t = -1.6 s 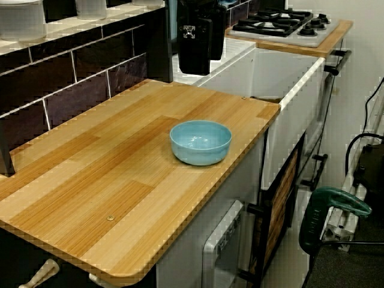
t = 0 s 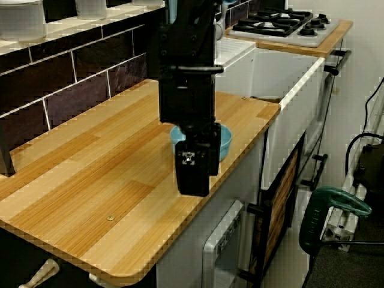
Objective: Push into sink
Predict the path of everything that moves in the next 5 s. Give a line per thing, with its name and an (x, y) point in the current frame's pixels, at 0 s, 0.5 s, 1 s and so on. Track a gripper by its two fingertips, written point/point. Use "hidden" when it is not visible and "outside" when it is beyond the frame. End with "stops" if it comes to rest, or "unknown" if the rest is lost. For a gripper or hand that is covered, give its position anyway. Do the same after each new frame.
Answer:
light blue bowl: (201, 142) (201, 142) (201, 142) (203, 138) (207, 130) (213, 125) (218, 120) (224, 116) (229, 111) (234, 107) hidden
black robot gripper: (194, 194)/(205, 174) (187, 193)/(199, 172) (186, 190)/(198, 168) (186, 179)/(200, 160) (184, 166)/(197, 149) (200, 145)/(215, 128) (217, 123)/(233, 107) (229, 107)/(246, 92) (224, 111)/(240, 98) (219, 116)/(235, 104) (233, 100)/(250, 89)

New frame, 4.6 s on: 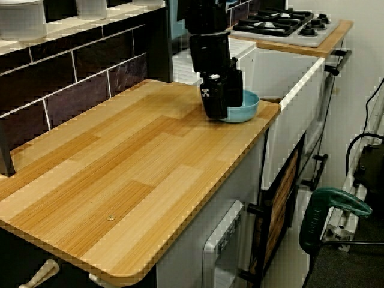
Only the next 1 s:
black robot gripper: (218, 117)/(234, 106) (237, 96)/(254, 85) (248, 83)/(266, 73)

